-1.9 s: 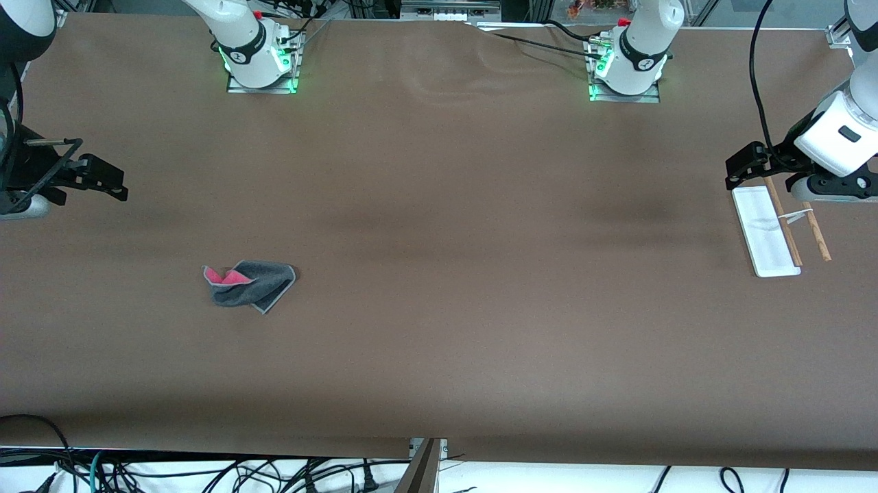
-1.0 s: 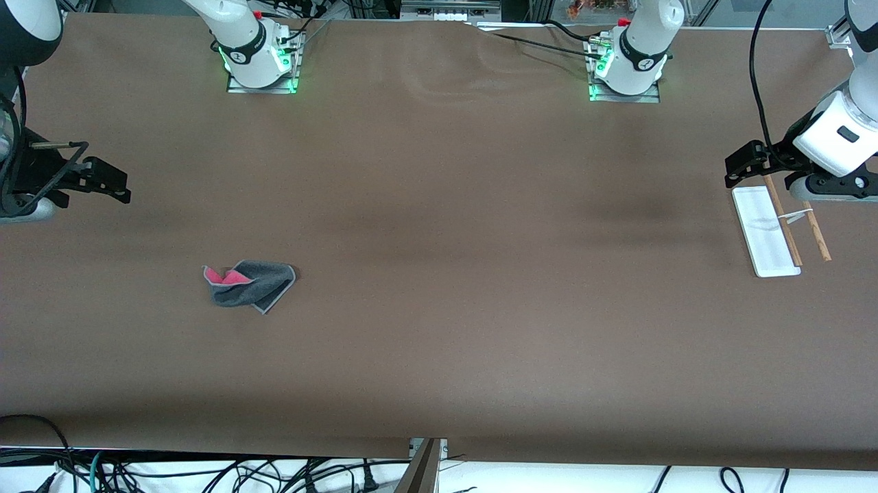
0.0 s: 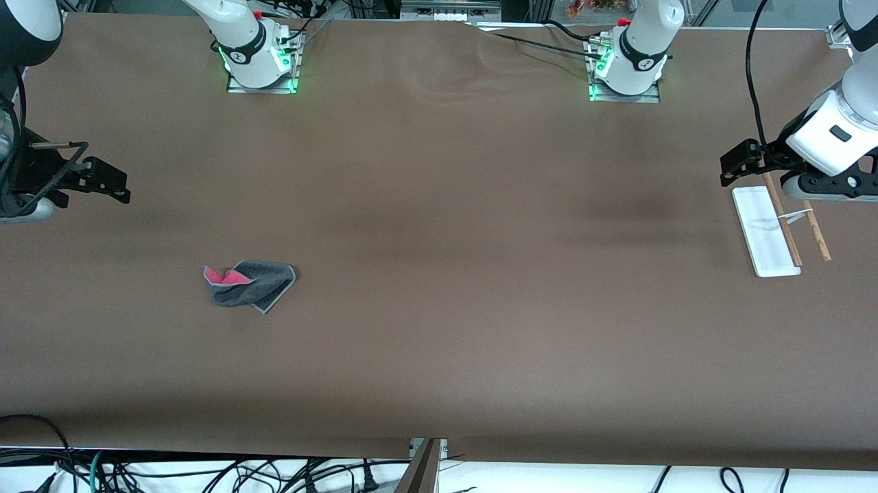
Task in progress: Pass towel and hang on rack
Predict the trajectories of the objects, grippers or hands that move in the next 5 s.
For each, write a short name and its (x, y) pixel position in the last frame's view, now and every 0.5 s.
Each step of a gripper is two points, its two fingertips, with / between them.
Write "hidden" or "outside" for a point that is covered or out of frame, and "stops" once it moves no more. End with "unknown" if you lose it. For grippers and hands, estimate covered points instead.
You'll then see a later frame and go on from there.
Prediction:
robot's right gripper: (69, 202)/(126, 199) (68, 202)/(125, 199) (68, 202)/(125, 199) (68, 202)/(125, 199) (68, 202)/(125, 199) (72, 215)/(129, 211) (118, 256)/(168, 251) (160, 283)/(204, 269) (182, 297)/(216, 271) (192, 297)/(221, 268) (198, 296)/(220, 273)

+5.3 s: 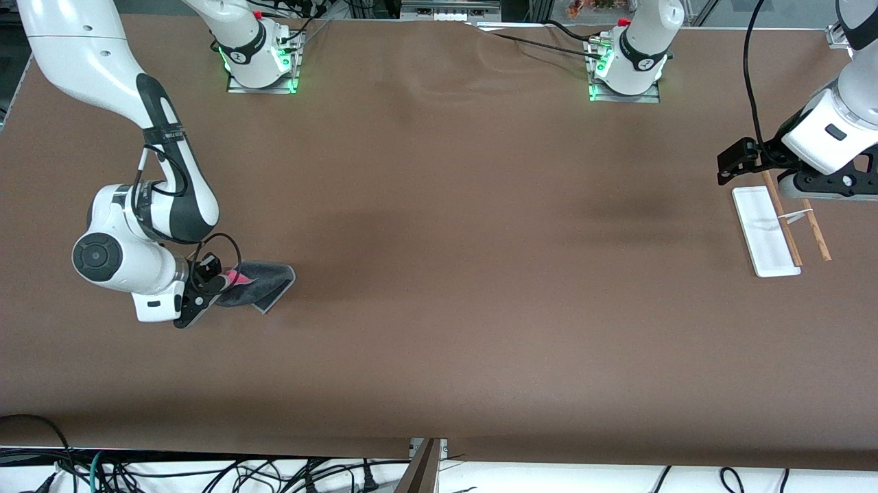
pink and grey towel: (252, 285) (252, 286) (235, 320) (314, 296) (415, 279) (448, 262) (486, 243) (506, 235) stops
robot's left gripper: (721, 179)/(776, 182) (721, 179)/(776, 182) (721, 179)/(776, 182) (710, 194)/(761, 196) (703, 211)/(752, 214) (685, 207)/(722, 226) (629, 221)/(646, 248) (558, 224)/(569, 261) (548, 228)/(556, 268) (523, 230)/(532, 270) (521, 240)/(528, 267)
robot's right gripper: (204, 291)/(215, 280) (203, 291)/(203, 290) (210, 297)/(211, 297) (299, 284)/(300, 284) (404, 264)/(405, 264) (460, 240)/(461, 240) (495, 217)/(496, 218) (520, 209)/(520, 210) (522, 208)/(522, 208) stops

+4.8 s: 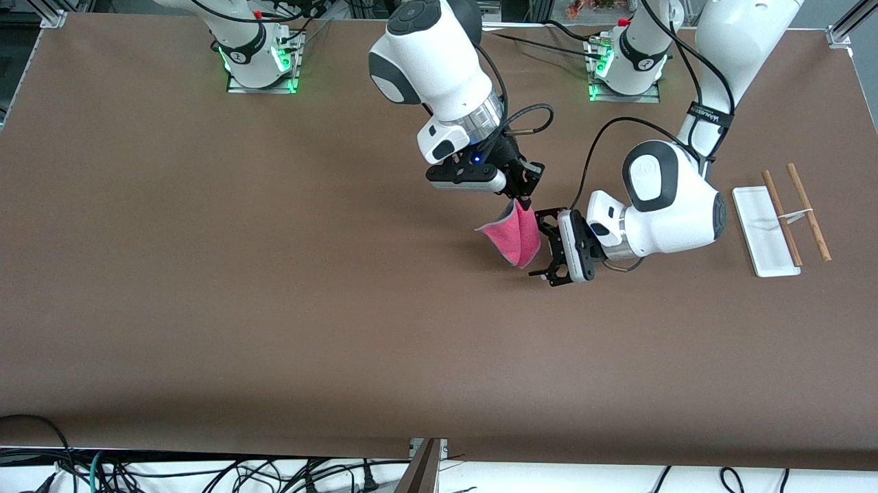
pink and grey towel: (513, 234) (511, 233) (512, 233) (529, 277) (603, 221) (687, 211) (733, 210) (772, 210) (788, 205) stops
robot's left gripper: (522, 232)/(531, 271) (523, 250)/(526, 261) (527, 259)/(527, 260) (543, 260)/(543, 261) (625, 211)/(625, 211) (725, 196)/(725, 197) (763, 200)/(763, 200) (822, 196)/(822, 197) (848, 186)/(848, 187) (850, 189)/(850, 190) (856, 189)/(860, 204)
robot's right gripper: (525, 207)/(526, 207) (527, 206)/(528, 206) (526, 206)/(529, 206) (499, 212)/(532, 213) (392, 247)/(439, 248) (237, 274)/(288, 275) (99, 263)/(154, 263) (68, 219)/(127, 220) (43, 199)/(101, 203) (42, 186)/(100, 188) (45, 188)/(103, 190)

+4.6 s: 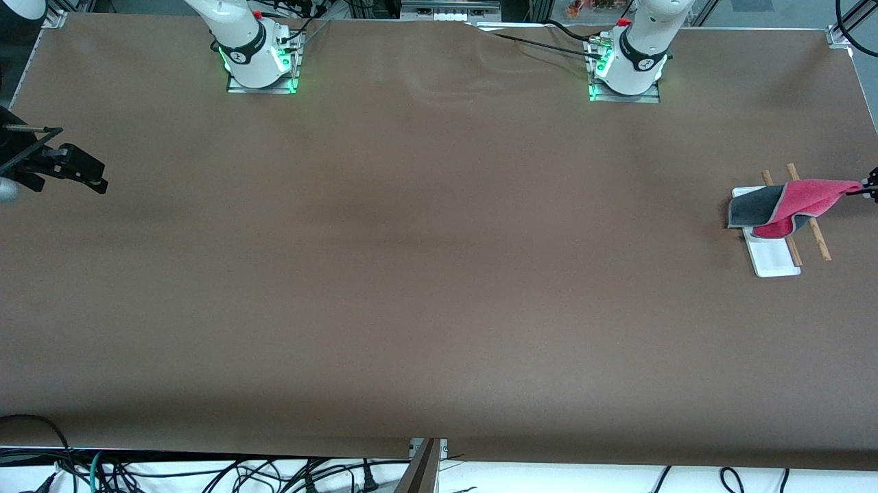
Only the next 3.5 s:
robot's left gripper: (847, 190)/(847, 193) (857, 187)/(864, 208) outside outside (852, 217)/outside (757, 234)/(799, 258) (750, 187)/(802, 201) (748, 179)/(801, 181)
robot's right gripper: (44, 187)/(102, 189) (44, 189)/(103, 191) (47, 192)/(105, 194) (60, 194)/(118, 194) stops

